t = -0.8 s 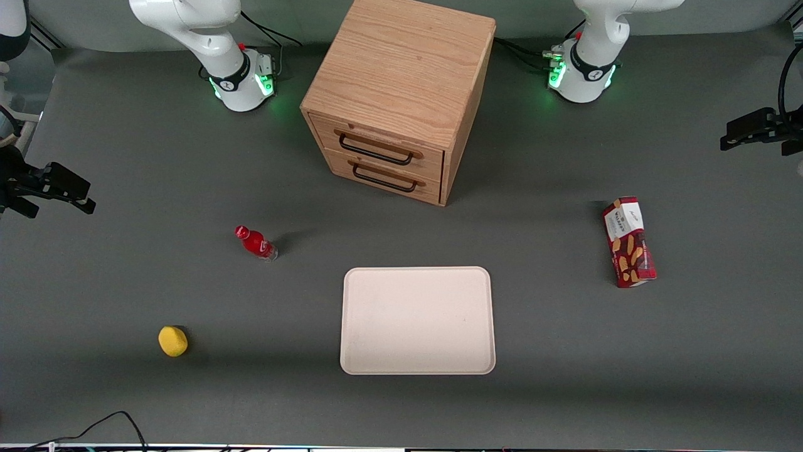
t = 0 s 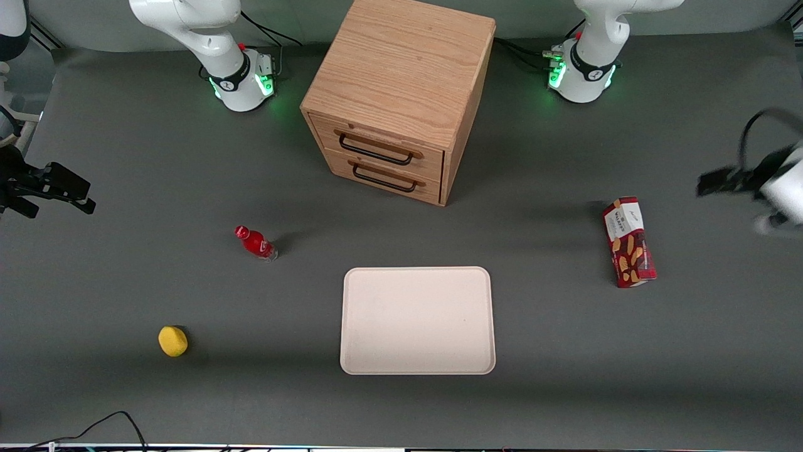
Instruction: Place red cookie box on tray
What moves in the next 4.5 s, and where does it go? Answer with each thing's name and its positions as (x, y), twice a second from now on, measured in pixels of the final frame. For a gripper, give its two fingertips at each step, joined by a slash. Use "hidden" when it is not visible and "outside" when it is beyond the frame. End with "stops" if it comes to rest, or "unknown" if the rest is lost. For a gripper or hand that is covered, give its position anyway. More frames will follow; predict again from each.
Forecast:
red cookie box: (629, 242) (629, 242) (629, 243) (645, 241) (671, 222) (616, 225) (511, 273) (498, 286) (485, 299) (477, 308)
gripper: (700, 191)/(751, 195) (633, 241)/(671, 244) (626, 244)/(642, 245) (640, 247)/(642, 247) (707, 220)/(709, 220) (599, 216)/(602, 215) (497, 297)/(499, 297) (477, 308)/(479, 308) (475, 302)/(504, 299) (554, 265)/(601, 257)

